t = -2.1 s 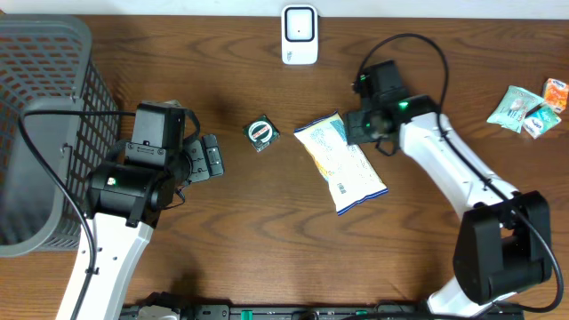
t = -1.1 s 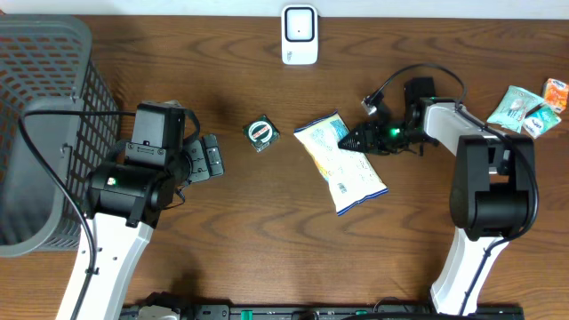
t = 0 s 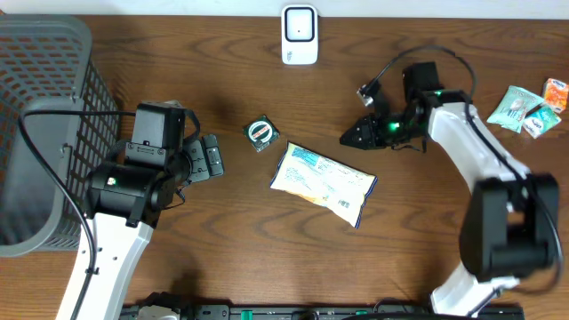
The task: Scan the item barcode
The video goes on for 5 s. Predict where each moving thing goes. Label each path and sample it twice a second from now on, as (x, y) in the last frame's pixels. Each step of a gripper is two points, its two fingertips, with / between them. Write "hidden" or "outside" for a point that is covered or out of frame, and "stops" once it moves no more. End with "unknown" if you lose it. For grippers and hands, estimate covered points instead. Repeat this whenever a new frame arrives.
yellow and white snack bag: (324, 183) (324, 183) (324, 183) (324, 182) (333, 174) (318, 155) (310, 160) (321, 176) (333, 177) (333, 177) (330, 173)
robot's right gripper: (341, 140)/(345, 140) (298, 187)/(326, 165) (289, 203)/(321, 174) (298, 201)/(328, 175) (333, 169)/(333, 169) (307, 149)/(307, 149) (297, 170)/(297, 170) (332, 154)/(347, 159) (342, 152)/(366, 155) (314, 170)/(343, 160) (319, 179)/(327, 176)

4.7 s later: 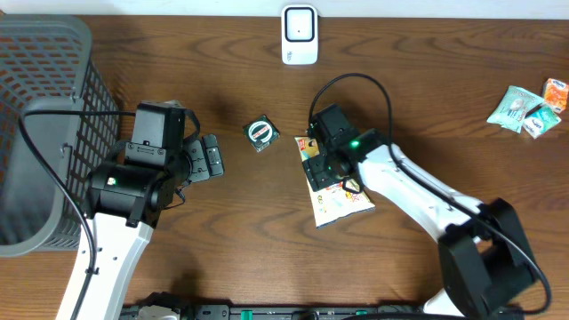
yellow and white snack bag: (333, 177) (328, 170) (314, 110) (314, 73) (316, 88) (316, 88) (316, 88) (316, 80) (314, 59) (305, 17) (299, 15)
robot's right gripper: (311, 176)/(338, 166) (321, 175)/(322, 174) (309, 109)/(309, 109) (313, 51)/(313, 51) (304, 43)/(317, 40) (303, 89)/(320, 84) (300, 53)/(318, 47) (311, 96)/(318, 94) (312, 69)/(312, 69) outside (295, 15)/(295, 15)

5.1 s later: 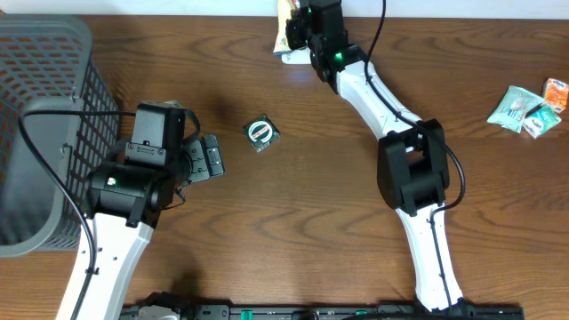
yellow and white snack bag: (299, 17) (305, 6) (364, 4) (471, 35) (514, 87) stops
robot's right gripper: (296, 12)/(296, 12) outside outside (507, 29)/(507, 29) (499, 55)/(544, 70) (409, 48)/(438, 60) (302, 87)/(335, 79) (250, 132)/(280, 113) (244, 145)/(274, 125) (254, 141)/(272, 131) (259, 139)/(259, 139)

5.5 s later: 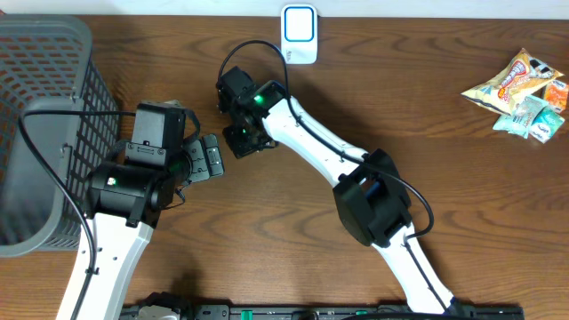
small dark green box with round label: hidden hidden (267, 128) (268, 127) (268, 127) hidden hidden (292, 121) (297, 119) (297, 119) hidden
robot's right gripper: (242, 148)/(242, 148) (256, 153)/(256, 153) (310, 140)/(310, 140) (270, 133)/(270, 133) (234, 118)/(234, 118) (254, 131)/(254, 131) (288, 132)/(288, 132) (271, 107)/(309, 90) (301, 84)/(309, 83) (273, 96)/(273, 96) (293, 121)/(293, 121)

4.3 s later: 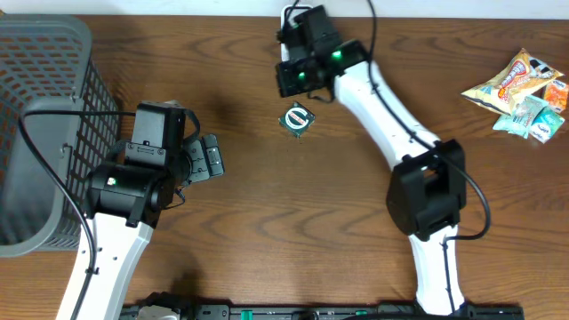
small dark green box with round label: (297, 119) hidden hidden hidden (335, 121) (336, 122) (347, 132) (354, 130) stops
robot's right gripper: (280, 82)/(280, 82) (281, 116)/(281, 116) (316, 137)/(316, 137) (329, 116)/(329, 116) (314, 81)/(316, 80) (316, 116)/(316, 116) (343, 146)/(343, 146) (335, 107)/(354, 103) (352, 105)/(390, 91) (344, 126)/(377, 113) (340, 138)/(372, 125)

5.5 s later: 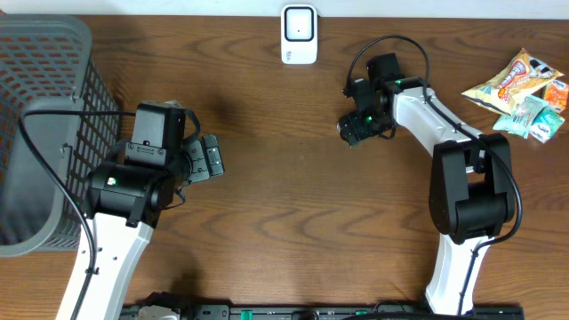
small dark green box with round label: (354, 130) (354, 130) (355, 130) hidden (345, 130) (336, 119) (330, 106) (330, 102) (329, 103) (334, 114) (341, 128)
robot's right gripper: (343, 136)/(368, 126) (344, 143)/(370, 132) (349, 141)/(373, 131) (340, 140)/(362, 128) (341, 139)/(358, 130) (325, 136)/(340, 132) (328, 109)/(331, 108) (329, 107)/(329, 107) (329, 107)/(329, 107) (329, 122)/(339, 121) (343, 135)/(362, 127)

